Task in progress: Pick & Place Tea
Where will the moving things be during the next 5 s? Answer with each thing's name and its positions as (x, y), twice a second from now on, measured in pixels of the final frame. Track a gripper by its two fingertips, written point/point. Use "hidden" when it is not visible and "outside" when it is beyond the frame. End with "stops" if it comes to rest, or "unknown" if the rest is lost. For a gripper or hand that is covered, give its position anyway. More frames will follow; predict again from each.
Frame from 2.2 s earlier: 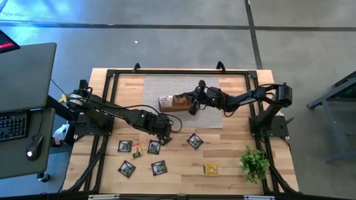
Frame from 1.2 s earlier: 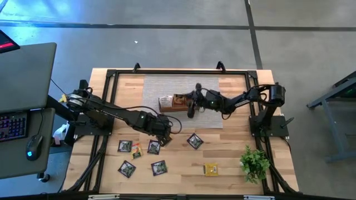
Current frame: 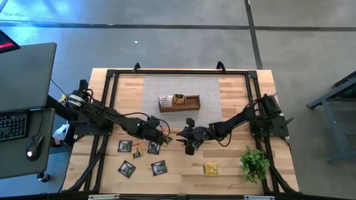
yellow tea packet: (165, 137) (168, 137) (170, 136) (171, 135) (172, 135) (181, 125) (188, 106) (183, 101) hidden hidden hidden
robot's left gripper: (155, 130)/(160, 133) (159, 131)/(163, 134) (159, 135)/(163, 137) (167, 139)/(171, 141) (167, 137)/(171, 139) (165, 134)/(169, 136) (162, 129)/(166, 132) stops
robot's right gripper: (175, 140)/(176, 135) (173, 137)/(174, 134) (173, 139)/(175, 137) (175, 141)/(177, 139) (177, 144)/(178, 142) (180, 141)/(180, 141) (188, 101)/(188, 101) (185, 101)/(185, 101) (183, 101)/(183, 101) (181, 100)/(179, 98) (179, 92)/(178, 90)

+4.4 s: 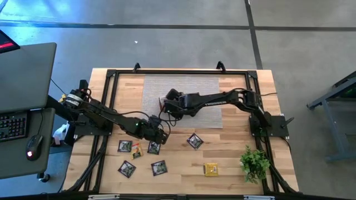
dark purple tea packet: (154, 147) (154, 147) (154, 147) (154, 147) (154, 147) (164, 134) (173, 124) (176, 121) (175, 122) hidden hidden
robot's left gripper: (159, 129)/(164, 132) (160, 129)/(164, 132) (155, 130)/(160, 133) (142, 137)/(146, 141) (135, 152)/(138, 156) (150, 141)/(154, 146) (169, 128)/(173, 130) (155, 124)/(160, 126) (156, 126)/(160, 127) (159, 129)/(164, 131) (160, 131)/(165, 133)
robot's right gripper: (182, 100)/(180, 99) (178, 92)/(176, 90) (192, 101)/(192, 98) (194, 131)/(193, 129) (194, 131)/(194, 128) (193, 131)/(193, 128) (193, 130)/(193, 127) (185, 133)/(185, 130) (173, 135)/(171, 130) (170, 131)/(167, 126) (173, 128)/(172, 124)

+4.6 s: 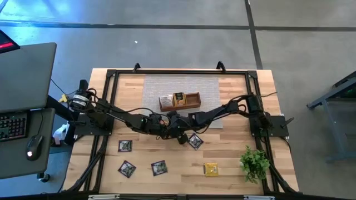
robot's left gripper: (160, 130)/(165, 132) (162, 132)/(167, 134) (165, 128)/(169, 131) (162, 126)/(166, 129) (166, 128)/(170, 132) (162, 126)/(166, 129) (166, 125)/(169, 129) stops
robot's right gripper: (170, 129)/(168, 124) (175, 128)/(174, 124) (183, 130)/(183, 126) (181, 132)/(182, 128) (184, 128)/(185, 125) (183, 130)/(184, 128) stops

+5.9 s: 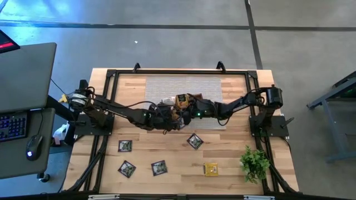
yellow and orange tea packet: (176, 114) (179, 108) (181, 103) (182, 100) (182, 99) stops
robot's left gripper: (172, 112)/(172, 112) (173, 112)/(173, 112) (171, 112)/(174, 115) (162, 107)/(165, 110) (161, 107)/(164, 109) (160, 106)/(163, 109) (166, 115)/(169, 118) (168, 116)/(171, 119) (163, 110)/(166, 113) (164, 112)/(167, 115) (166, 114)/(168, 117)
robot's right gripper: (176, 113)/(177, 111) (176, 112)/(176, 112) (180, 106)/(180, 105) (187, 100)/(187, 100) (184, 102)/(184, 101) (183, 100)/(183, 96) (181, 103)/(181, 99) (184, 94)/(185, 90) (189, 108)/(189, 104) (201, 142)/(200, 138) (209, 166)/(207, 162)

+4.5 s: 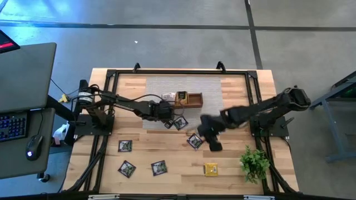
bright yellow tea packet: (211, 169) (211, 169) (210, 170) (210, 170) (209, 170) (203, 147) (198, 133) (197, 130) (197, 130) (198, 129) hidden
robot's left gripper: (164, 112)/(167, 115) (166, 114)/(168, 117) (167, 115)/(170, 118) (167, 116)/(170, 119) (168, 116)/(170, 119) (184, 123)/(184, 127) (185, 126)/(185, 131) (191, 124)/(191, 129) (190, 125)/(190, 130) (193, 129)/(192, 132) (191, 127)/(191, 127)
robot's right gripper: (201, 142)/(200, 138) (209, 166)/(207, 162) (209, 170)/(208, 166) (207, 166)/(205, 162) (206, 165)/(206, 164) (199, 141)/(199, 141) (197, 131)/(197, 131) (196, 128)/(196, 128) (196, 128)/(196, 128) (195, 127)/(195, 127) (196, 127)/(194, 125)

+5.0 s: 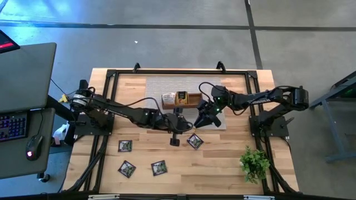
robot's left gripper: (191, 127)/(191, 127) (175, 108)/(175, 108) (175, 95)/(175, 95) (176, 97)/(176, 97) (178, 97)/(178, 97) (177, 90)/(177, 93) (178, 84)/(180, 87) (165, 87)/(167, 90) (159, 88)/(162, 90) (158, 87)/(161, 90) (141, 93)/(144, 95)
robot's right gripper: (196, 127)/(194, 125) (192, 116)/(191, 112) (193, 119)/(193, 116) (189, 103)/(191, 98) (187, 94)/(188, 92) (186, 95)/(186, 95) (187, 95)/(187, 95) (177, 99)/(177, 99) (177, 95)/(177, 95) (184, 92)/(184, 91) (192, 103)/(192, 103)

